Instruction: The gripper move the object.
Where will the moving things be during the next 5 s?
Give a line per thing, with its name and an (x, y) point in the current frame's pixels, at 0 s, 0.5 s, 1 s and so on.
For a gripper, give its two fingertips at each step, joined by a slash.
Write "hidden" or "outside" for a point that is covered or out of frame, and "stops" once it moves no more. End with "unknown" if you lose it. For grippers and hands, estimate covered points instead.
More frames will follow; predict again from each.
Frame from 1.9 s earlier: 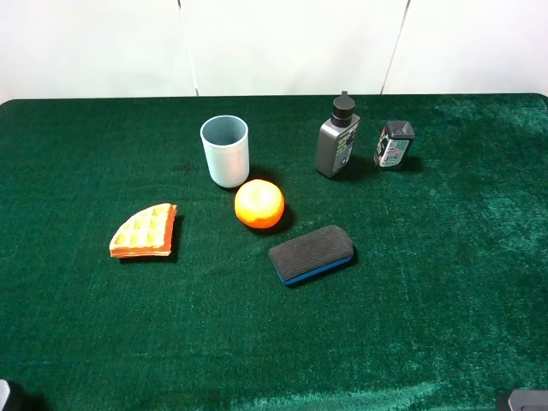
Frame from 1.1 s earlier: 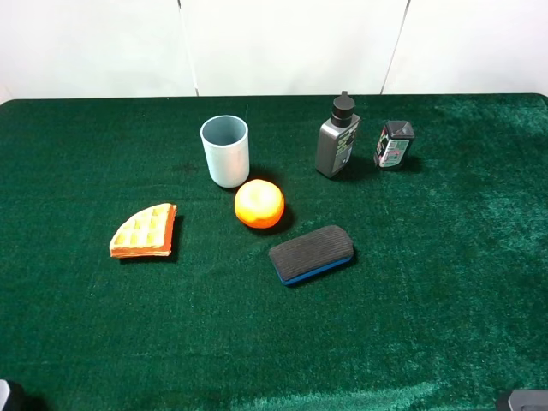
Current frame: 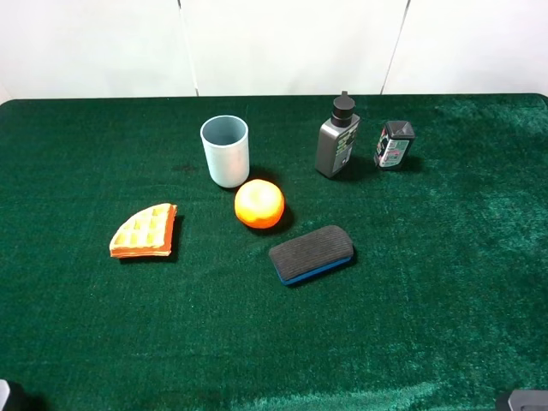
black robot gripper: outside outside outside (0, 176)/(42, 185) (35, 187)/(91, 198) (70, 201)/(139, 213) (90, 219)/(158, 230) (103, 224)/(169, 234) (114, 232)/(176, 238) (118, 236)/(177, 242) (121, 237)/(174, 242)

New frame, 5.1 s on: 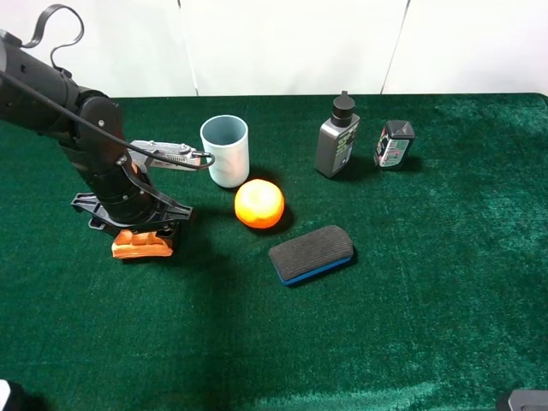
yellow waffle wedge: (146, 233) (146, 233) (142, 226) (131, 208) (148, 190) (185, 172) (227, 165) (310, 162) (367, 182) (384, 203) (390, 214)
black robot gripper: (122, 237)/(173, 242) (123, 237)/(174, 242) (117, 230)/(172, 236) (103, 210)/(166, 221) (118, 194)/(186, 209) (153, 176)/(224, 193) (196, 166)/(265, 186) (279, 158)/(342, 184) (336, 174)/(395, 203) (357, 192)/(409, 225) (367, 201)/(412, 235)

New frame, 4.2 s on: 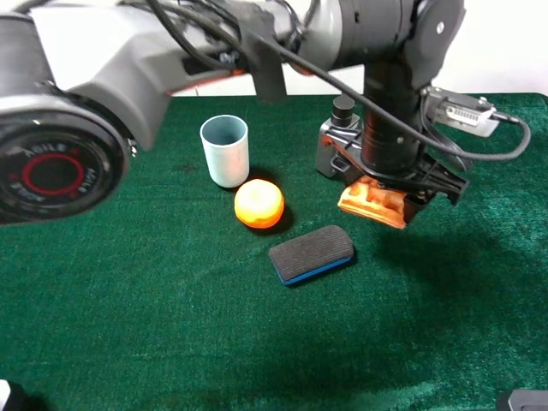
yellow waffle wedge: (381, 198) (387, 209) (393, 219) (400, 230) (402, 233) (401, 240) (401, 246) stops
black robot gripper: (352, 187)/(408, 219) (362, 197)/(410, 230) (372, 206)/(413, 240) (382, 215)/(416, 250) (382, 215)/(419, 254) (381, 212)/(424, 257) (380, 204)/(429, 255) (388, 181)/(443, 237) (397, 137)/(463, 195) (340, 122)/(400, 190) (277, 110)/(331, 188)

